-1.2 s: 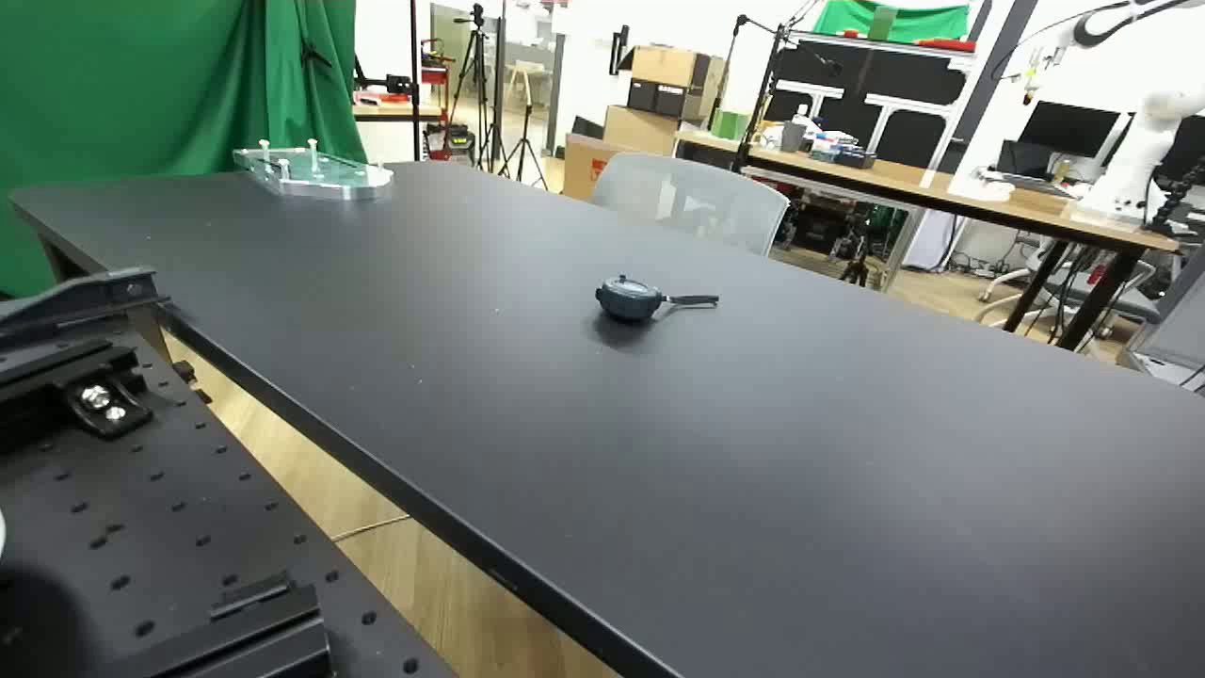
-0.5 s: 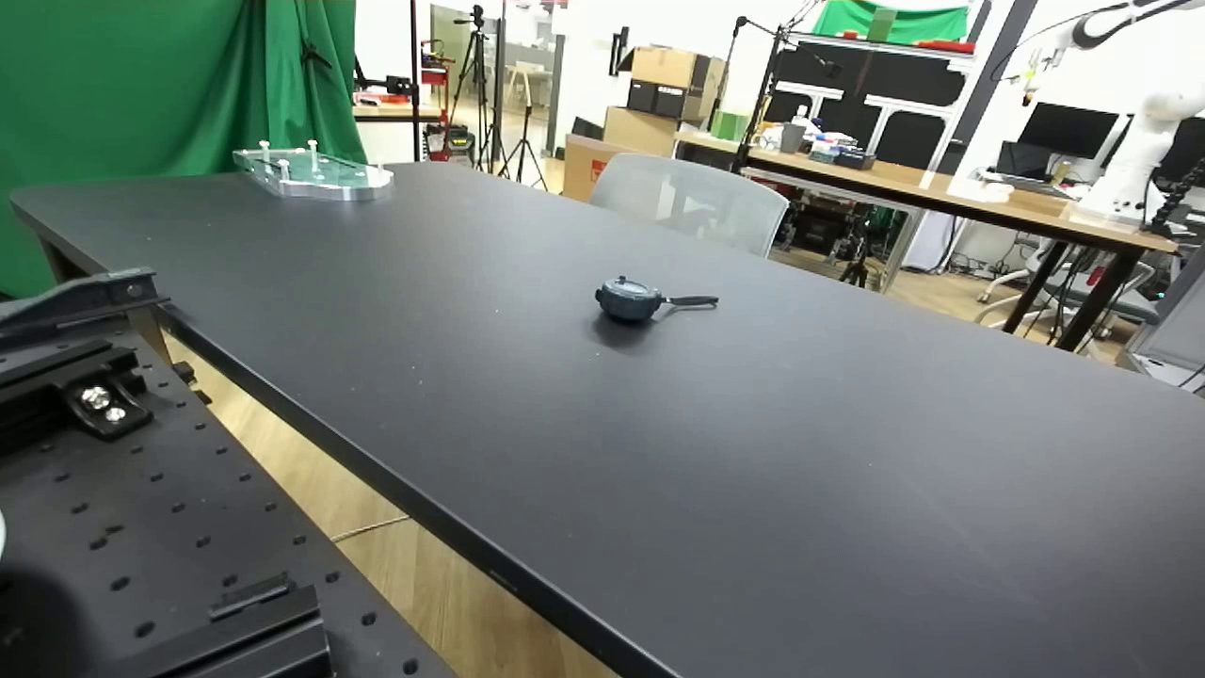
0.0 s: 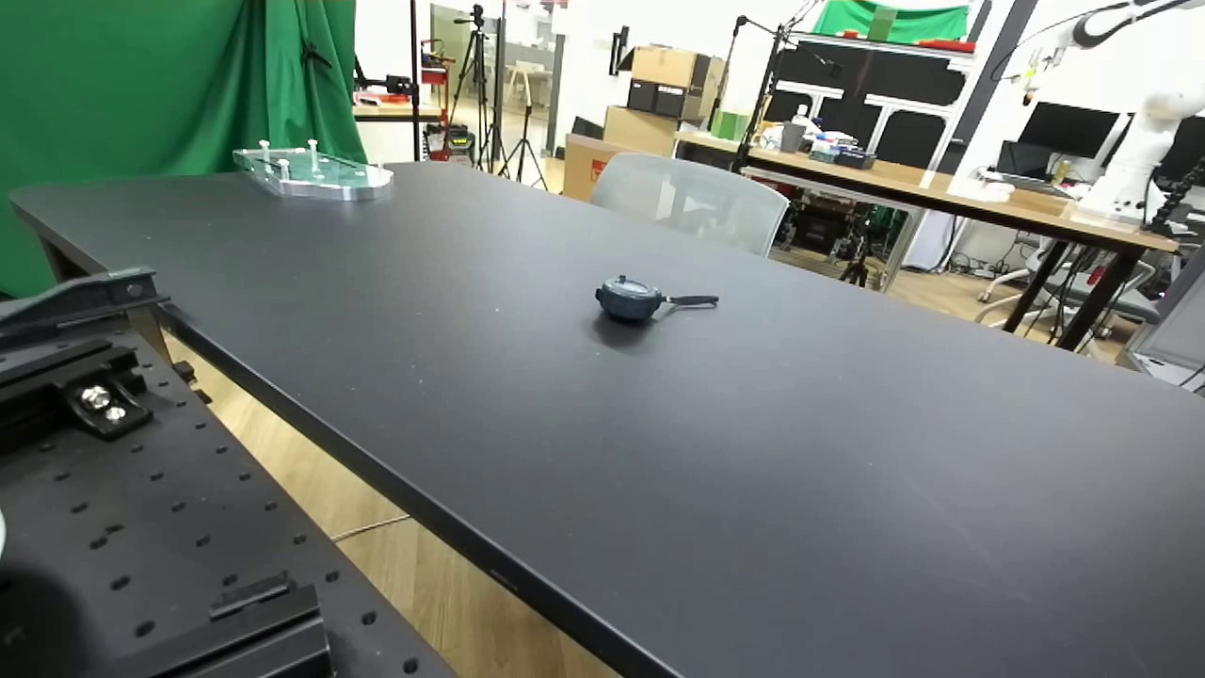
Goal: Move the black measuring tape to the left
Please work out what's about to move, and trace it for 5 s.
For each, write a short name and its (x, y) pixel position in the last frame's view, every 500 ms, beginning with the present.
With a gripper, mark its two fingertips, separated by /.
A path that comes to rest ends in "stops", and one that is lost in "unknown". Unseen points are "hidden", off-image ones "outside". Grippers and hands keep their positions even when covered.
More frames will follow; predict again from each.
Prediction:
gripper: outside outside (798, 51)/(679, 54) (784, 65)/(667, 66) (697, 155)/(600, 140) (727, 220)/(639, 203) (691, 256)/(610, 237) (672, 279)/(593, 258) (675, 290)/(598, 268) (678, 300)/(603, 278) (653, 306)/(599, 289)

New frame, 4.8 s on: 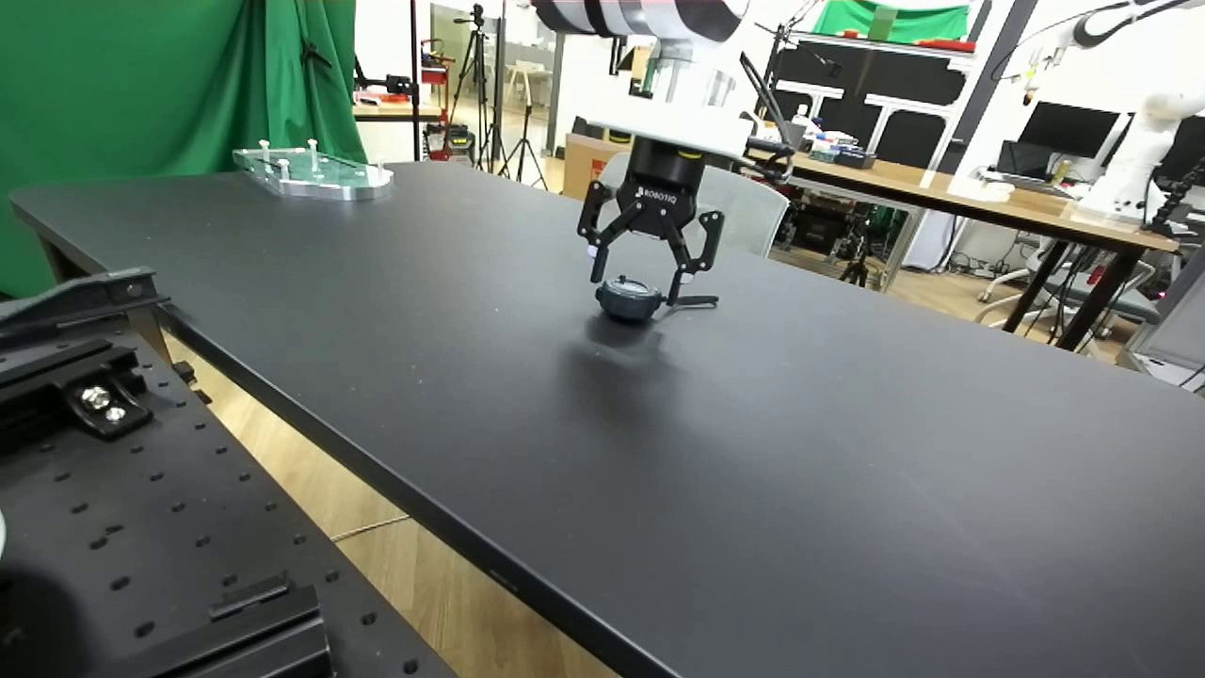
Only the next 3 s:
black measuring tape: (633, 299) (611, 275) (589, 251) (560, 235) (546, 256) (546, 268) (546, 269)
gripper: (667, 305)/(598, 284) (650, 304)/(599, 289) (633, 263)/(582, 251) (583, 239)/(533, 228) (568, 261)/(518, 250) (572, 265)/(513, 252) (586, 226)/(514, 213)

